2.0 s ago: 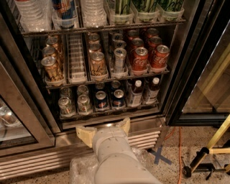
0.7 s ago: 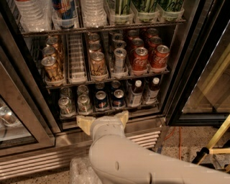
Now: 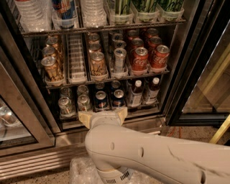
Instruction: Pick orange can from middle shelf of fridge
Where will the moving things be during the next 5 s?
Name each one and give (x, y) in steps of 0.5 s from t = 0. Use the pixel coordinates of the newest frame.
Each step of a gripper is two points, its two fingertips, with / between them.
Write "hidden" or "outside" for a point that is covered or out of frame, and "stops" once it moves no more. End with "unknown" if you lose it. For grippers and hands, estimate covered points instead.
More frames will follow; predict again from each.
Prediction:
robot gripper: (79, 112)/(126, 107) (78, 111)/(126, 107) (77, 111)/(126, 106) (77, 110)/(127, 105) (77, 107)/(129, 105) (76, 105)/(130, 105) (76, 106)/(129, 106) (73, 105)/(126, 104) (67, 98)/(119, 97) (59, 93)/(109, 91) (49, 89)/(96, 87)

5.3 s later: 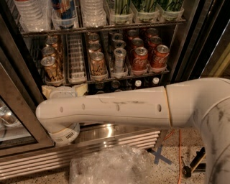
robot gripper: (42, 86)/(87, 84) (43, 87)/(89, 86) (44, 88)/(92, 88) (45, 89)/(95, 90) (47, 88)/(96, 90) (53, 86)/(102, 90) (64, 83)/(112, 90) (70, 81)/(118, 90) (77, 81)/(112, 88) (84, 81)/(107, 86) (79, 80)/(111, 87)

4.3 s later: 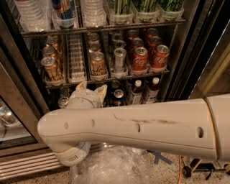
robot gripper: (85, 82)/(106, 86) (80, 81)/(110, 87) (75, 80)/(113, 88) (70, 80)/(117, 90) (69, 81)/(119, 91) (81, 82)/(109, 87) (93, 83)/(98, 84) (90, 82)/(102, 84) (80, 81)/(110, 87) (70, 79)/(117, 89) (69, 81)/(114, 89)

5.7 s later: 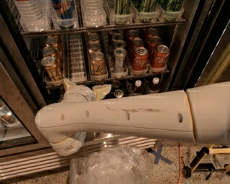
robot gripper: (65, 79)/(111, 85) (83, 77)/(110, 81) (98, 77)/(104, 77) (93, 75)/(107, 78) (87, 74)/(109, 77) (85, 74)/(108, 77) (83, 73)/(108, 77) (81, 72)/(109, 76) (79, 71)/(111, 75) (81, 64)/(112, 68) (84, 61)/(111, 65)

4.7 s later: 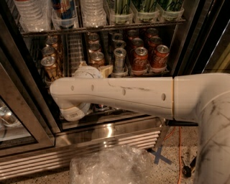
orange LaCroix can: (98, 65) (97, 64) (97, 64) (97, 64) (96, 64) (94, 64) (91, 61) (90, 55) (91, 51) (92, 49) (93, 48)
second orange LaCroix can: (96, 55) (96, 55) (96, 55) (96, 55) (96, 55) (96, 55) (96, 56) (96, 58) (97, 62) (98, 64) (98, 65)
robot gripper: (82, 62)/(112, 66) (84, 61)/(111, 64) (87, 60)/(109, 63) (88, 59)/(107, 62) (86, 60)/(106, 63) (84, 60)/(104, 63) (81, 57)/(102, 60) (79, 51)/(101, 54) (79, 47)/(100, 50) (80, 45)/(102, 48) (82, 44)/(105, 47)

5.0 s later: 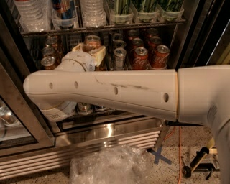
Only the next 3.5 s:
orange LaCroix can: (93, 48) (94, 50) (95, 56) (95, 64) (94, 74) (92, 81) stops
robot gripper: (82, 44)/(105, 47) (83, 45)/(106, 49) (83, 51)/(108, 56) (82, 59)/(110, 65) (80, 68)/(110, 74) (78, 76)/(110, 82) stops

